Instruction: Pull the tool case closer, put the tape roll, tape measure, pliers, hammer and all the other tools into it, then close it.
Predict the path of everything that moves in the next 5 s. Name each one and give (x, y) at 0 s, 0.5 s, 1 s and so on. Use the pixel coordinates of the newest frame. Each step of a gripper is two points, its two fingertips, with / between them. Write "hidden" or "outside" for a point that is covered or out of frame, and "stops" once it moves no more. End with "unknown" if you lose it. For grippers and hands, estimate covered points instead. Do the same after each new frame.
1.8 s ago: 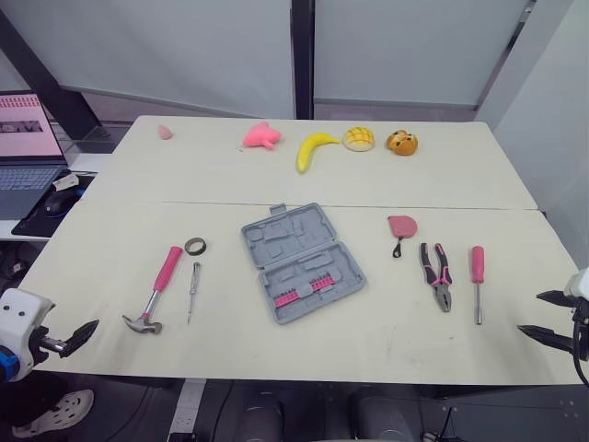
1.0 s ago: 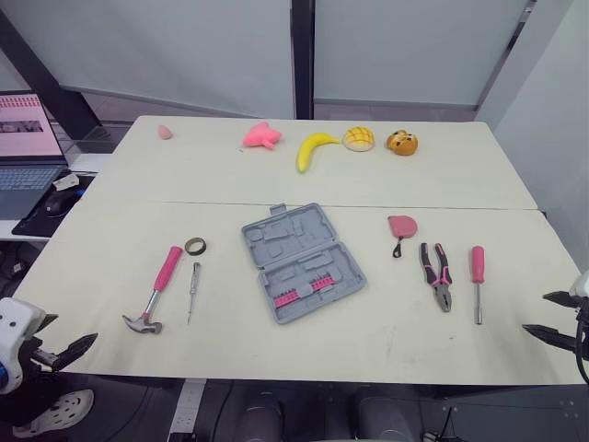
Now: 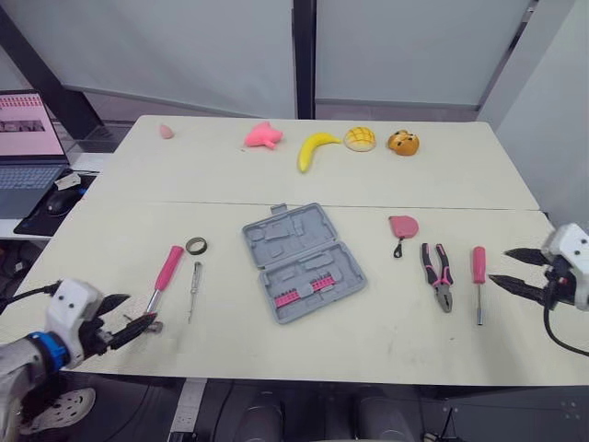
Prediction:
grey plastic tool case: (303, 262) (303, 262) (303, 262) (297, 262) (306, 273) (312, 287) (313, 307) (313, 327) (313, 331) (311, 335) (310, 337)
left gripper: (131, 296)/(157, 313) (213, 283)/(216, 285) (240, 277)/(242, 279) (257, 268)/(257, 273) (264, 274)/(265, 277) (269, 283)/(270, 286) (269, 297)/(270, 300) (269, 311)/(270, 314) (269, 317)/(269, 320) (267, 321)/(267, 324) (265, 324)/(266, 327)
right gripper: (503, 252)/(488, 275) (380, 233)/(380, 237) (345, 235)/(345, 239) (337, 241)/(338, 245) (345, 255)/(345, 258) (351, 272)/(351, 275) (355, 295)/(355, 297) (359, 317)/(359, 320) (359, 321)/(359, 324) (358, 325)/(358, 327) (357, 326)/(357, 329)

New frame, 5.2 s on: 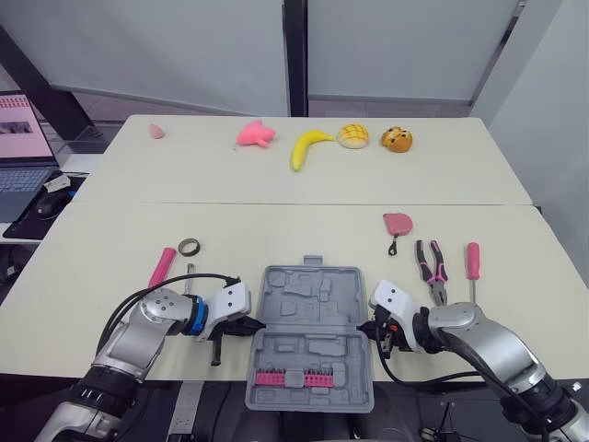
left gripper: (265, 324)/(266, 327) (263, 324)/(264, 327) (188, 321)/(201, 329) (113, 317)/(138, 331) (53, 314)/(88, 332) (53, 314)/(91, 332) (54, 314)/(94, 331) (80, 295)/(115, 311) (124, 264)/(152, 279) (171, 239)/(195, 254) (193, 237)/(211, 247)
right gripper: (356, 326)/(356, 329) (356, 327)/(356, 330) (410, 308)/(405, 317) (465, 288)/(455, 305) (496, 268)/(483, 292) (438, 245)/(428, 277) (380, 221)/(373, 261) (352, 215)/(345, 258) (343, 221)/(335, 263) (336, 224)/(327, 267) (335, 223)/(327, 266)

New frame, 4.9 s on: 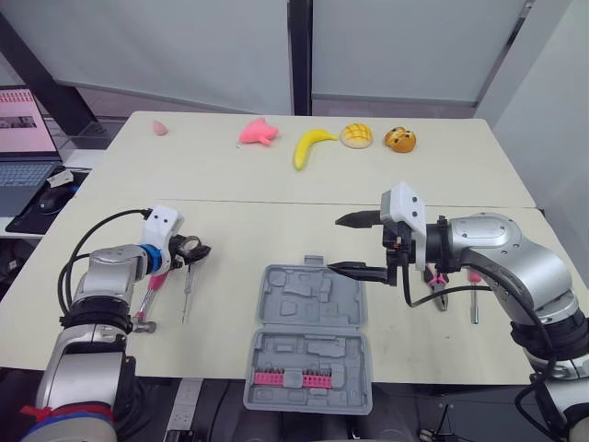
black tape roll: (193, 246) (197, 244) (211, 237) (230, 254) (273, 267) (273, 271) (274, 275) stops
left gripper: (190, 237)/(211, 248) (204, 239)/(211, 245) (219, 235)/(221, 239) (236, 253)/(238, 259) (278, 266)/(280, 271) (280, 268)/(282, 274) (282, 271)/(283, 277) (277, 267)/(283, 283) (271, 267)/(275, 277) (281, 263)/(283, 274) (277, 264)/(280, 274)
right gripper: (334, 222)/(327, 265) (337, 227)/(329, 270) (343, 229)/(334, 273) (353, 243)/(343, 285) (361, 245)/(347, 285) (360, 248)/(346, 287) (360, 250)/(346, 288) (361, 250)/(345, 288) (362, 250)/(346, 286) (359, 250)/(343, 288) (356, 253)/(341, 292)

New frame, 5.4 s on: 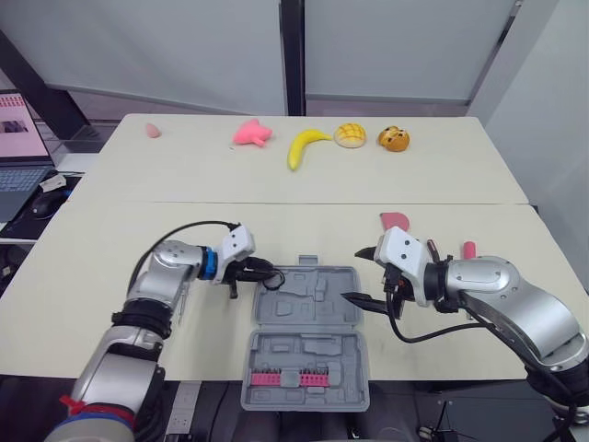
pink tape measure: (399, 227) (399, 227) (399, 227) (399, 227) (399, 227) (399, 227) (399, 227) (394, 225) (393, 248) (395, 282) (393, 316)
left gripper: (273, 265)/(278, 274) (179, 265)/(189, 279) (92, 312)/(118, 329) (116, 307)/(143, 332) (197, 264)/(214, 301) (279, 221)/(285, 270) (288, 226)/(294, 274) (286, 226)/(294, 273) (280, 254)/(283, 303) (281, 280)/(278, 333) (290, 297)/(283, 354)
right gripper: (353, 255)/(340, 295) (436, 252)/(412, 284) (502, 279)/(473, 305) (485, 279)/(460, 302) (440, 255)/(421, 272) (396, 231)/(381, 242) (390, 229)/(383, 242) (391, 234)/(389, 237) (396, 258)/(395, 261) (399, 295)/(397, 298) (394, 333)/(392, 336)

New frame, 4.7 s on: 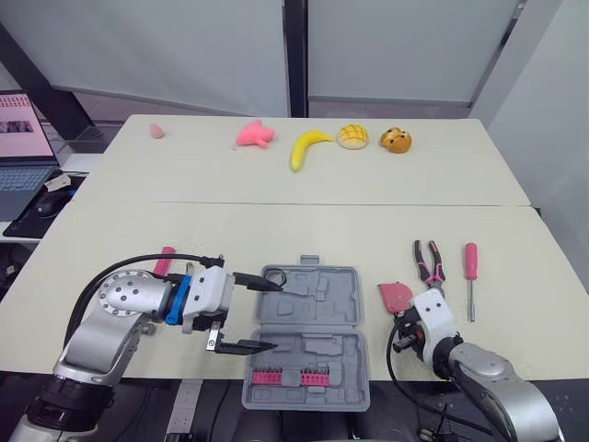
pink tape measure: (396, 298) (391, 328) (392, 339) (392, 339) (392, 339) (392, 339) (382, 322) (364, 293) (350, 279) (343, 285) (342, 284)
left gripper: (283, 289)/(278, 345) (294, 303)/(286, 360) (294, 305)/(286, 362) (298, 298)/(290, 356) (300, 303)/(291, 362) (302, 306)/(291, 366) (296, 295)/(289, 352) (285, 275)/(285, 325) (280, 266)/(285, 313) (283, 272)/(288, 320) (283, 273)/(288, 322)
right gripper: (399, 313)/(397, 316) (390, 346)/(388, 349) (387, 362)/(385, 367) (413, 318)/(405, 361) (397, 314)/(398, 358) (388, 315)/(393, 358) (377, 300)/(381, 340) (361, 274)/(364, 308) (348, 264)/(351, 292) (342, 270)/(345, 297) (340, 269)/(341, 295)

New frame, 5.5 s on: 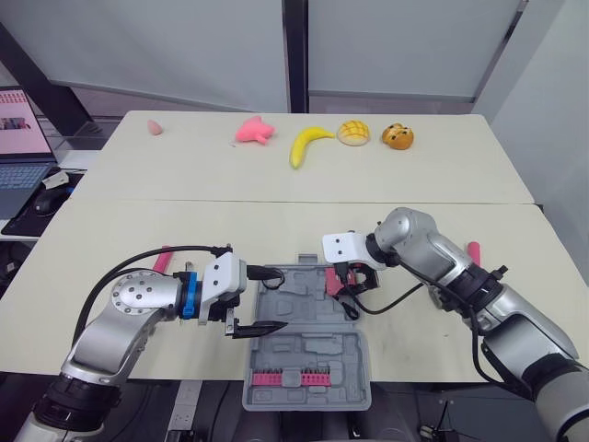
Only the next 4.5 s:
left gripper: (283, 274)/(288, 323) (284, 272)/(288, 321) (284, 270)/(289, 318) (284, 268)/(289, 316) (219, 272)/(233, 310) (154, 276)/(177, 304) (111, 310)/(139, 331) (125, 297)/(149, 325) (231, 263)/(240, 313) (270, 255)/(272, 312)
right gripper: (338, 267)/(337, 294) (338, 268)/(337, 292) (338, 268)/(337, 290) (339, 269)/(338, 288) (388, 263)/(383, 280) (438, 257)/(428, 271) (486, 290)/(463, 313) (495, 292)/(467, 318) (474, 284)/(443, 308) (463, 288)/(427, 303)

